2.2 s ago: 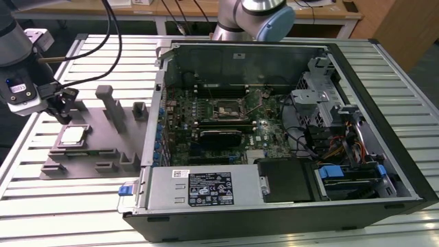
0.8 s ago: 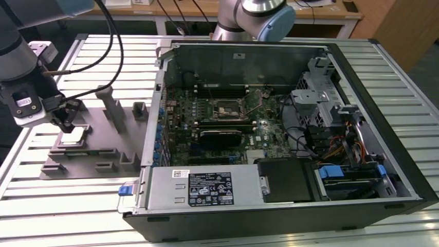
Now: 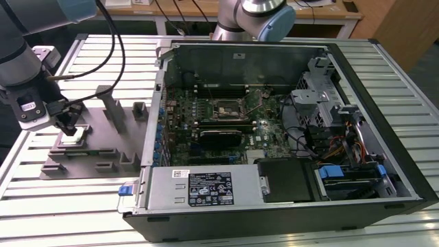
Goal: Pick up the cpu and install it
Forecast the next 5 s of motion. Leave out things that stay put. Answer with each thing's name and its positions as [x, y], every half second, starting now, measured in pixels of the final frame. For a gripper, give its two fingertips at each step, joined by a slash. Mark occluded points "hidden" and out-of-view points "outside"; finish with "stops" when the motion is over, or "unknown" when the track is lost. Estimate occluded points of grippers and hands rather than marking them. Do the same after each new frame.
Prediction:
gripper: [74, 133]/[73, 133] [74, 134]/[74, 134] [74, 134]/[74, 134] [74, 134]/[73, 134] [77, 135]/[70, 134] [81, 134]/[66, 134] [84, 134]/[61, 133] [85, 134]/[60, 133] stops

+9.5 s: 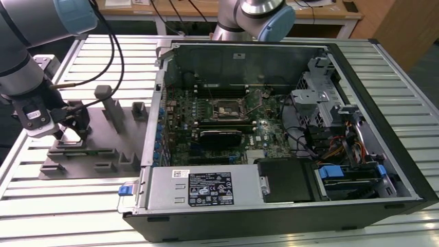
silver square CPU: [71, 135] [71, 135] [71, 135] [71, 134] [70, 134] [69, 133] [68, 132] [66, 129] [63, 126] [61, 123] [59, 120]
gripper: [86, 136]/[64, 136] [85, 136]/[63, 136] [85, 136]/[63, 136] [83, 136]/[65, 136] [83, 136]/[65, 136] [83, 135]/[64, 135] [81, 133]/[62, 133] [79, 130]/[60, 130] [77, 127]/[57, 127] [75, 123]/[55, 123] [72, 119]/[52, 120]

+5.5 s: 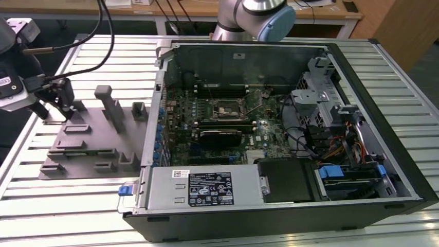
silver square CPU: [56, 116] [54, 112] [51, 108] [48, 104] [45, 99] [42, 94] [39, 90] [36, 85] [32, 80] [29, 74] [25, 69]
gripper: [70, 116]/[49, 116] [68, 112]/[47, 112] [65, 108]/[44, 108] [63, 104]/[41, 104] [61, 99]/[39, 100] [58, 95]/[36, 95] [55, 90]/[33, 91] [53, 85]/[30, 86] [50, 81]/[27, 82] [47, 75]/[23, 77] [44, 70]/[20, 71]

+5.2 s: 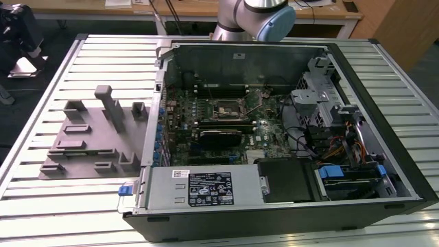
silver square CPU: [24, 67] [20, 61] [16, 55] [12, 49] [8, 43] [5, 37] [1, 32] [7, 33] [21, 35] [32, 37] [45, 39]
gripper: [43, 67]/[18, 69] [39, 62]/[14, 63] [36, 56]/[11, 58] [32, 49]/[6, 51] [29, 43]/[2, 45] [25, 36]/outside [22, 32]/outside [26, 33]/outside [39, 34]/[12, 36] [53, 37]/[25, 38] [65, 39]/[37, 40]

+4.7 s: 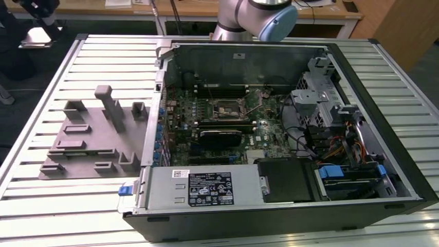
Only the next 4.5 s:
silver square CPU: [37, 38] [50, 40] [63, 42] [76, 45] [87, 46] [99, 47] [111, 48] [122, 50] [134, 51] [146, 52]
gripper: [58, 38]/[30, 39] [70, 41]/[42, 41] [81, 43]/[54, 43] [93, 45]/[65, 45] [104, 47]/[76, 46] [115, 49]/[87, 48] [126, 51]/[98, 49] [138, 52]/[110, 50] [148, 53]/[122, 51] [160, 54]/[134, 51]

